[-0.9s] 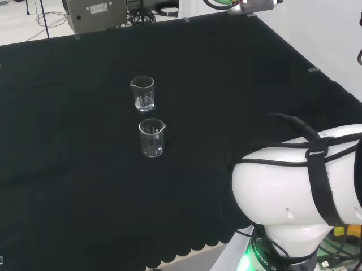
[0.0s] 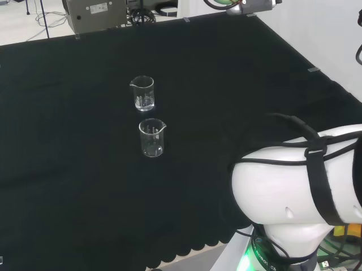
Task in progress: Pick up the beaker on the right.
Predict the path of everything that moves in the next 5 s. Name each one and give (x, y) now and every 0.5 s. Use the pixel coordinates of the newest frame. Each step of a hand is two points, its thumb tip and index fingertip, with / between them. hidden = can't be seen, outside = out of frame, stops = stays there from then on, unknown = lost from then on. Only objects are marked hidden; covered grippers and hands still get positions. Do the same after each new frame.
five-fingered robot hand: outside outside outside (175, 36)/(182, 15) (166, 55)/(172, 34) (162, 67)/(164, 44) (157, 79)/(156, 54) (152, 88)/(149, 63) (148, 93)/(143, 67) (145, 95)/(140, 69) (143, 97)/(138, 70)

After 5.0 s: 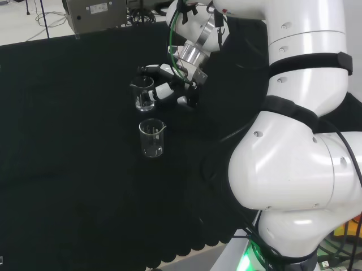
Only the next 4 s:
glass beaker with clear liquid: (143, 94) (143, 94) (143, 94) (144, 95) (144, 92) (149, 78) (154, 64) (169, 67) (180, 69)
five-fingered robot hand: (143, 97)/(138, 70) (139, 98)/(135, 72) (138, 98)/(134, 79) (136, 98)/(132, 85) (135, 96)/(134, 82) (139, 85)/(139, 68) (143, 73)/(144, 54) (158, 77)/(158, 54) (170, 80)/(170, 54)

